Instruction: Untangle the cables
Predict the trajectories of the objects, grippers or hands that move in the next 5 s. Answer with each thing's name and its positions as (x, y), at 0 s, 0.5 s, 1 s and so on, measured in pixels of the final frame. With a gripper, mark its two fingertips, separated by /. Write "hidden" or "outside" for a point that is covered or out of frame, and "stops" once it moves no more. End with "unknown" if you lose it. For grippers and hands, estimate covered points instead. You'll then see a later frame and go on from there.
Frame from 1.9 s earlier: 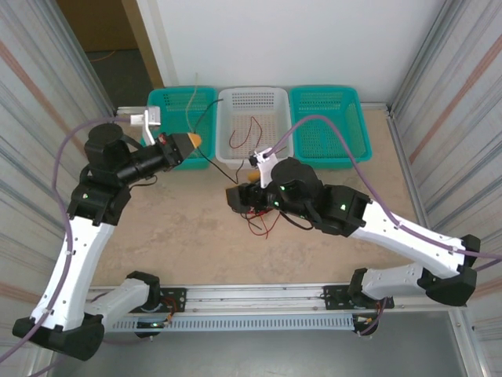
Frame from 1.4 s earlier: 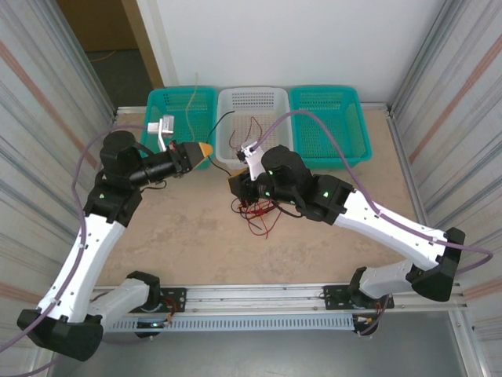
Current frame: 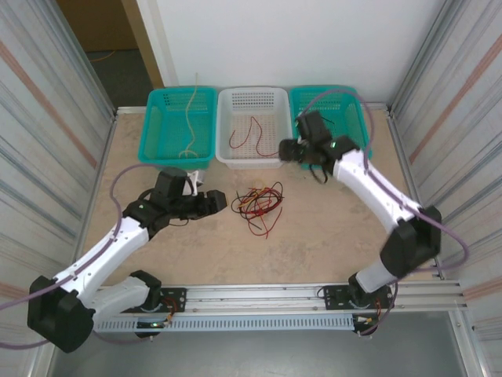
black cable: (253, 207) (252, 202) (251, 196) (252, 187) (260, 160) (264, 141) (267, 137) (283, 138) (307, 137) (326, 136) (326, 136)
robot's left gripper: (216, 207)/(228, 202) (224, 204)/(232, 201) (224, 210)/(236, 206) (242, 195)/(253, 192) (256, 189)/(265, 190) (271, 177)/(275, 180) (267, 175)/(276, 181) (252, 177)/(264, 184) (230, 193)/(244, 196) (221, 201)/(236, 201) (222, 210)/(234, 208)
robot's right gripper: (286, 151)/(307, 151) (256, 206)/(267, 205) (255, 201)/(256, 201) (258, 179)/(259, 179) (265, 152)/(266, 152) (267, 134)/(268, 134) (270, 130)/(270, 130) (291, 114)/(291, 114) (347, 75)/(347, 76) (334, 103)/(340, 111) (280, 172)/(294, 175)

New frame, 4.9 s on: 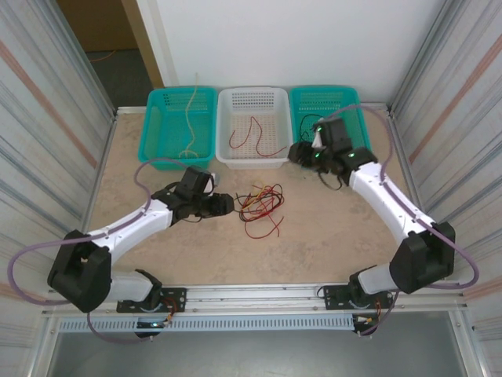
black cable: (263, 200) (263, 200) (263, 200) (258, 196) (254, 191) (255, 188) (256, 181) (256, 174) (275, 153) (293, 132) (311, 111)
black cable: (256, 208) (256, 208) (256, 208) (253, 206) (250, 203) stops
red cable: (261, 203) (261, 203) (261, 203) (260, 199) (258, 193) stops
robot's left gripper: (221, 209)/(233, 207) (222, 210)/(233, 208) (221, 211)/(231, 208) (228, 207)/(237, 205) (241, 200)/(249, 200) (229, 188)/(244, 193) (246, 189)/(255, 194) (255, 196)/(256, 197) (226, 188)/(236, 189) (230, 198)/(239, 195) (235, 196)/(245, 193)
robot's right gripper: (293, 154)/(305, 158) (265, 192)/(274, 194) (261, 184)/(266, 186) (255, 183)/(255, 183) (255, 173)/(255, 173) (253, 171)/(253, 171) (252, 162)/(252, 162) (261, 153)/(261, 153) (262, 132)/(262, 132) (262, 119)/(263, 119) (326, 70)/(327, 71)

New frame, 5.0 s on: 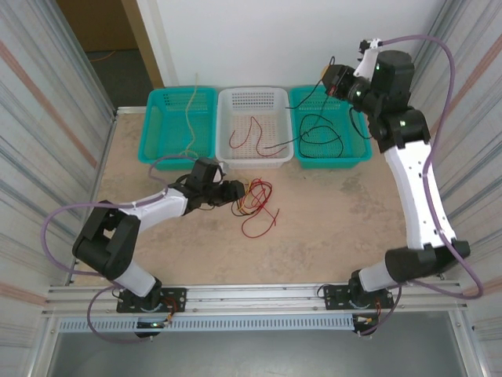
black cable: (311, 111) (323, 131) stops
black cable: (247, 203) (247, 203) (247, 203) (248, 201) (252, 210) (252, 213) (251, 216) (249, 219) (245, 219) (241, 220) (238, 220)
red cable: (258, 193) (258, 193) (258, 193) (256, 190) (252, 189) (251, 190) (250, 192) (248, 193) (247, 191) (245, 188) (244, 187)
yellow cable: (246, 199) (246, 199) (246, 198) (245, 197) (247, 205) (248, 207) (248, 210) (248, 212) (246, 213) stops
robot's left gripper: (235, 196)/(245, 193) (240, 189)/(252, 188) (244, 189)/(250, 191) (247, 180)/(247, 180) (240, 177)/(240, 177) (240, 181)/(240, 181) (240, 183)/(241, 183) (240, 183)/(240, 183) (224, 175)/(224, 175) stops
robot's right gripper: (326, 71)/(327, 71) (333, 91)/(340, 96) (316, 134)/(325, 138) (288, 179)/(299, 181) (260, 182)/(272, 184) (255, 193)/(268, 194) (255, 191)/(268, 190) (250, 195)/(260, 193) (255, 214)/(262, 214) (265, 181)/(278, 183) (248, 177)/(259, 179)

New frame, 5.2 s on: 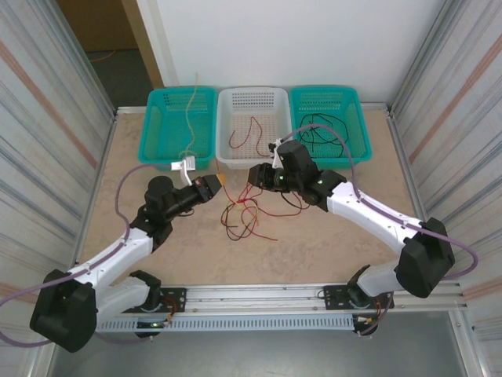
red cable: (244, 187) (250, 185) (258, 171) (261, 169) (262, 168) (258, 170) (259, 169) (259, 172) (255, 170) (252, 166) (263, 162)
yellow cable: (243, 215) (242, 216) (234, 227) stops
robot's left gripper: (225, 178)/(225, 178) (226, 183)/(227, 182) (216, 203)/(226, 196) (195, 158)/(203, 155) (251, 168)/(254, 170) (250, 174)/(254, 175) (253, 180)/(254, 181) (255, 180)/(255, 180) (249, 178)/(249, 178) (248, 179)/(248, 179) (232, 178)/(232, 178)
robot's right gripper: (249, 175)/(254, 177) (252, 170)/(255, 170) (261, 151)/(263, 150) (263, 153)/(265, 152) (259, 153)/(260, 152) (255, 154)/(256, 154) (255, 155)/(256, 155) (255, 158)/(256, 158) (260, 159)/(270, 158) (255, 177)/(260, 176) (292, 166)/(293, 166)

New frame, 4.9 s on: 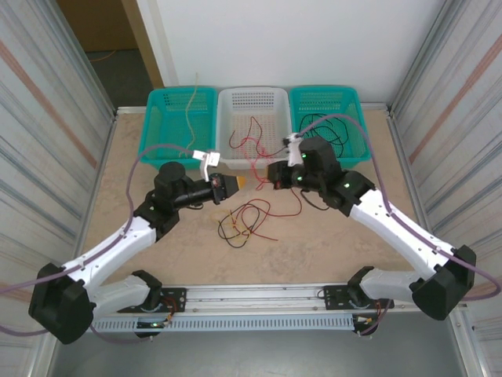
black cable: (239, 225) (239, 225) (239, 225) (239, 225) (239, 225) (239, 225) (239, 225) (248, 215) (251, 204) (249, 199) (246, 196)
red cable: (257, 163) (284, 161) (261, 152) (257, 144) (253, 137) stops
red cable: (265, 214) (265, 214) (265, 214) (265, 214) (265, 214) (265, 214) (265, 214) (267, 217) (264, 216) (259, 219) (254, 222)
yellow cable: (235, 225) (235, 225) (235, 225) (235, 225) (235, 225) (235, 225) (235, 225) (246, 200) (250, 173) (248, 163) (245, 159)
robot's left gripper: (244, 180)/(244, 180) (227, 180)/(227, 180) (240, 179)/(246, 179) (210, 199)/(222, 196) (207, 214)/(219, 211) (224, 225)/(237, 224) (242, 222)/(243, 222) (249, 205)/(249, 205) (244, 180)/(244, 180) (249, 175)/(249, 175) (241, 170)/(241, 170)
robot's right gripper: (268, 170)/(269, 170) (291, 173)/(292, 173) (268, 164)/(268, 164) (264, 119)/(275, 123) (267, 162)/(281, 164) (271, 204)/(284, 205) (273, 201)/(284, 202) (270, 187)/(283, 188) (259, 184)/(273, 185) (247, 186)/(258, 185) (266, 204)/(271, 204)

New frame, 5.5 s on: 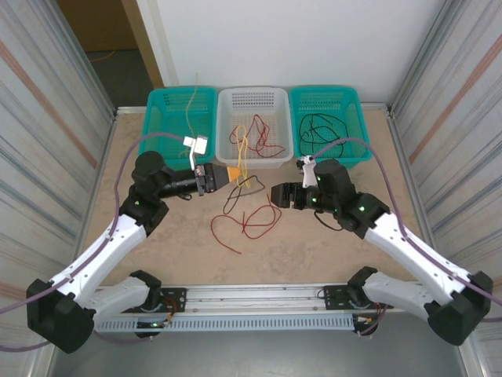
black cable: (242, 192) (240, 200) (244, 203) (257, 201) (273, 197) (279, 194) (270, 193) (263, 193) (262, 184) (261, 177) (260, 175)
yellow cable: (242, 156) (242, 155) (241, 155) (217, 141) (187, 123) (173, 117) (183, 127) (190, 134) stops
robot's left gripper: (239, 173)/(239, 173) (240, 172)/(240, 172) (239, 172)/(239, 172) (199, 155)/(199, 155) (181, 143)/(182, 143) (176, 113)/(185, 106) (222, 158)/(234, 155) (246, 181)/(258, 188) (241, 184)/(254, 192) (251, 197)/(264, 216) (261, 193)/(272, 210)
robot's right gripper: (271, 192)/(287, 190) (257, 195)/(275, 186) (251, 194)/(256, 191) (273, 192)/(273, 191) (292, 187)/(293, 187) (293, 189)/(294, 189) (282, 187)/(283, 187) (273, 183)/(274, 182) (270, 179)/(270, 179) (269, 168)/(270, 168) (271, 169)/(271, 169)

